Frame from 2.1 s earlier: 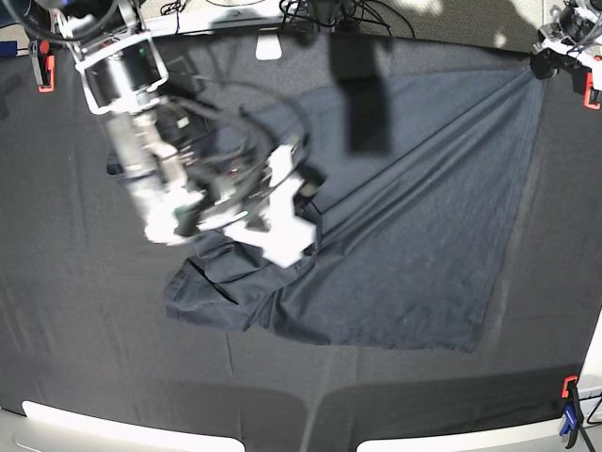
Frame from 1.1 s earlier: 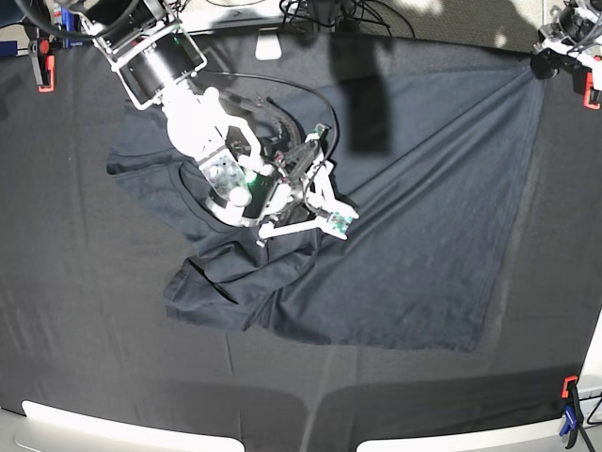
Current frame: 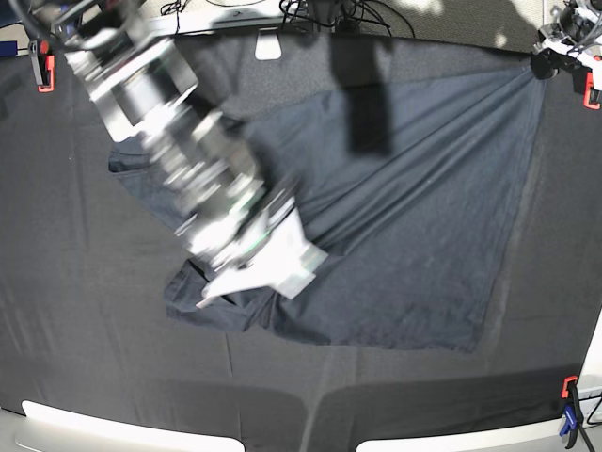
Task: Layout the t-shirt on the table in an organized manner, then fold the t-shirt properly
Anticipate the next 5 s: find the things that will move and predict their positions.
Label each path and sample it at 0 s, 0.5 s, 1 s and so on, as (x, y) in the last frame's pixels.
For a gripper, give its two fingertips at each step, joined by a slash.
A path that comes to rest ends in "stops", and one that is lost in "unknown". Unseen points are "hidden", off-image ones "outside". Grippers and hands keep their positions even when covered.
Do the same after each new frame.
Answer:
dark blue t-shirt: (354, 208) (354, 208) (354, 208) (354, 208) (354, 208) (354, 208) (354, 208) (346, 210) (334, 213) stops
robot's right gripper: (258, 258)/(258, 258) (114, 314)/(114, 314) (255, 268)/(255, 268) (298, 211)/(297, 214) (298, 201)/(285, 233) (307, 213)/(290, 240) (277, 219)/(266, 236) (236, 294)/(235, 295) (112, 314)/(110, 315) (123, 302)/(106, 309) (175, 372)/(155, 380)

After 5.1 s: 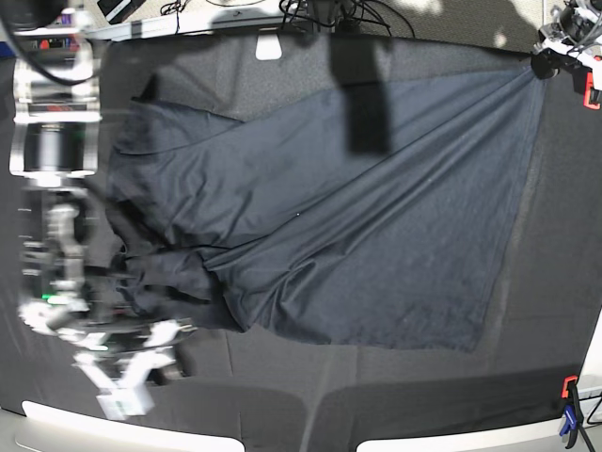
dark blue t-shirt: (331, 213) (331, 213) (331, 213) (321, 219) (307, 226) (307, 224) (305, 221) stops
robot's left gripper: (545, 80)/(543, 80) (545, 80)/(543, 80) (544, 79)/(543, 80) (543, 78)/(543, 79) (541, 81)/(540, 81) (541, 79)/(540, 79) (541, 76)/(540, 77) (541, 76)/(540, 76) (540, 80)/(539, 80) (514, 77)/(513, 77) (513, 77)/(512, 77)
robot's right gripper: (187, 371)/(167, 379) (222, 337)/(198, 353) (227, 308)/(210, 322) (198, 325)/(197, 326) (173, 385)/(162, 391) (174, 387)/(153, 398) (189, 390)/(166, 399) (198, 406)/(178, 407) (144, 319)/(129, 324) (122, 198)/(108, 202) (105, 147)/(89, 150)

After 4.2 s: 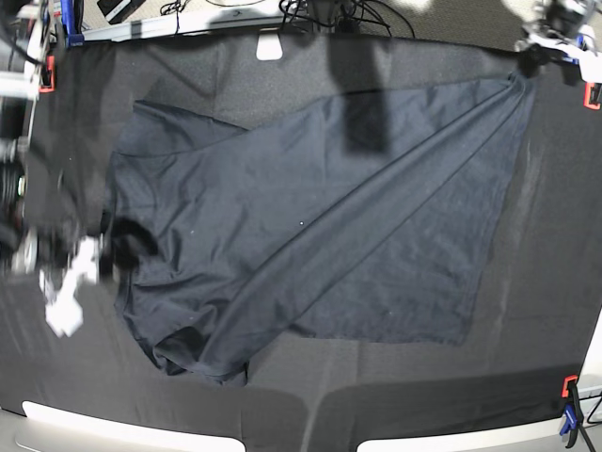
dark blue t-shirt: (303, 220) (302, 220) (301, 220) (301, 220) (291, 201) (284, 191) stops
robot's left gripper: (520, 77)/(519, 77) (513, 77)/(512, 77) (513, 77)/(512, 77) (513, 77)/(512, 77) (513, 77)/(512, 77) (509, 73)/(507, 73) (523, 66)/(511, 68) (564, 164)/(548, 164) (492, 298)/(476, 301) (490, 317)/(475, 323) (469, 312)/(454, 317)
robot's right gripper: (134, 266)/(120, 272) (118, 163)/(104, 167) (126, 153)/(110, 155) (139, 160)/(137, 160) (99, 117)/(97, 117) (66, 95)/(64, 95) (56, 116)/(42, 120) (51, 170)/(38, 173) (47, 185)/(35, 188) stops

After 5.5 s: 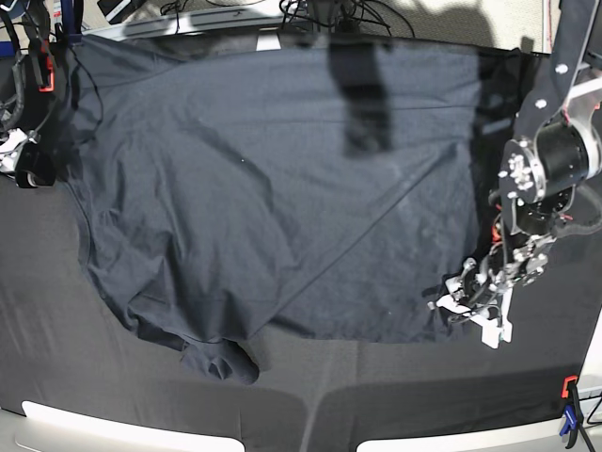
dark blue t-shirt: (283, 189) (299, 198) (305, 203) stops
robot's left gripper: (448, 316)/(447, 316) (515, 325)/(514, 325) (531, 332)/(517, 339) (521, 308)/(507, 312) (548, 215)/(532, 217) (559, 111)/(544, 111) (550, 95)/(534, 94) (549, 69)/(533, 69) (547, 85)/(532, 86) (525, 81)/(510, 80) (539, 85)/(524, 85)
robot's right gripper: (48, 185)/(35, 188) (48, 185)/(35, 188) (48, 185)/(35, 188) (48, 185)/(36, 188) (48, 185)/(36, 188) (49, 183)/(36, 186) (72, 186)/(60, 189) (144, 174)/(132, 180) stops

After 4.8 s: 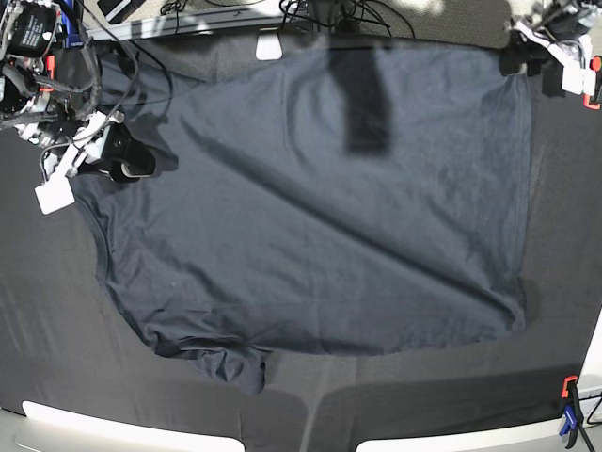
robot's left gripper: (523, 79)/(507, 77) (534, 82)/(518, 82) (512, 87)/(498, 87) (491, 73)/(480, 72) (506, 81)/(506, 81) (506, 85)/(506, 85) (504, 91)/(504, 91) stops
robot's right gripper: (145, 175)/(132, 181) (145, 175)/(132, 181) (145, 175)/(132, 181) (145, 175)/(132, 181) (145, 175)/(132, 181) (74, 123)/(62, 125) (80, 94)/(56, 99) (97, 98)/(78, 97) (93, 108)/(72, 105) (133, 121)/(113, 120) (88, 109)/(85, 109)

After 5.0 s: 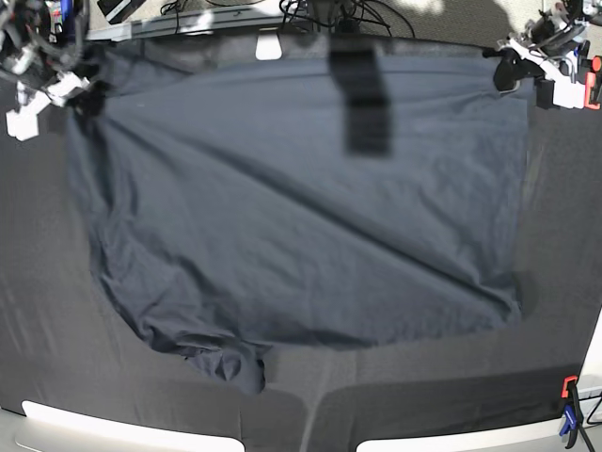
dark blue t-shirt: (298, 200) (294, 223) (290, 247) (294, 252) (297, 256) stops
robot's left gripper: (503, 91)/(503, 91) (551, 135)/(551, 135) (547, 185)/(547, 185) (514, 218)/(514, 218) (515, 221)/(514, 221) (544, 217)/(528, 219) (512, 226)/(488, 219) (435, 199)/(410, 187) (379, 185)/(354, 168) (383, 183)/(357, 166) (383, 172)/(358, 156)
robot's right gripper: (88, 109)/(85, 109) (85, 123)/(83, 122) (89, 184)/(86, 184) (102, 223)/(99, 223) (109, 239)/(105, 239) (75, 250)/(58, 249) (53, 201)/(38, 199) (91, 154)/(77, 152) (106, 191)/(90, 191) (136, 184)/(132, 184) (115, 285)/(115, 285)

